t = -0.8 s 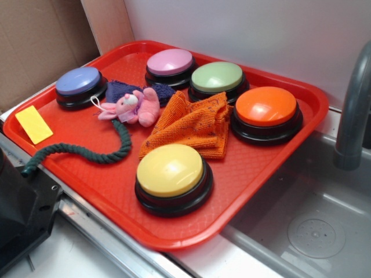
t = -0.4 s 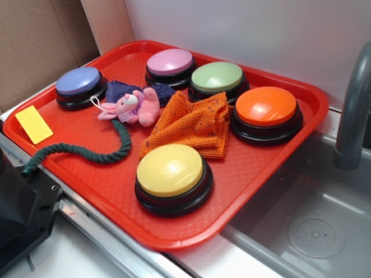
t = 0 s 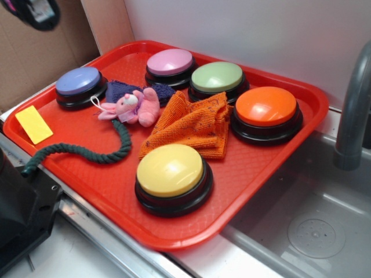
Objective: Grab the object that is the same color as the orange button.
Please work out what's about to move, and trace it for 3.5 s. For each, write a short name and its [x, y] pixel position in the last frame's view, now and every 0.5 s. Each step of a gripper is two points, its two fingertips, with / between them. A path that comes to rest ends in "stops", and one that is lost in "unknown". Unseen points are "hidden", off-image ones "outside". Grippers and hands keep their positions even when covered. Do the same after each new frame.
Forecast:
orange cloth: [189, 126] [189, 126] [189, 126] [189, 126] [185, 123] [176, 117] [166, 111] [159, 107]
pink plush bunny: [133, 108] [133, 108] [133, 108] [133, 109] [134, 108] [137, 103] [140, 99] [142, 96]
robot's right gripper: [33, 17]/[52, 25] [116, 69]/[138, 81] [158, 96]/[187, 112] [159, 112]/[191, 128] [165, 122]/[195, 138] [174, 125]/[193, 135] [172, 126]/[182, 132] [140, 88]/[149, 91]

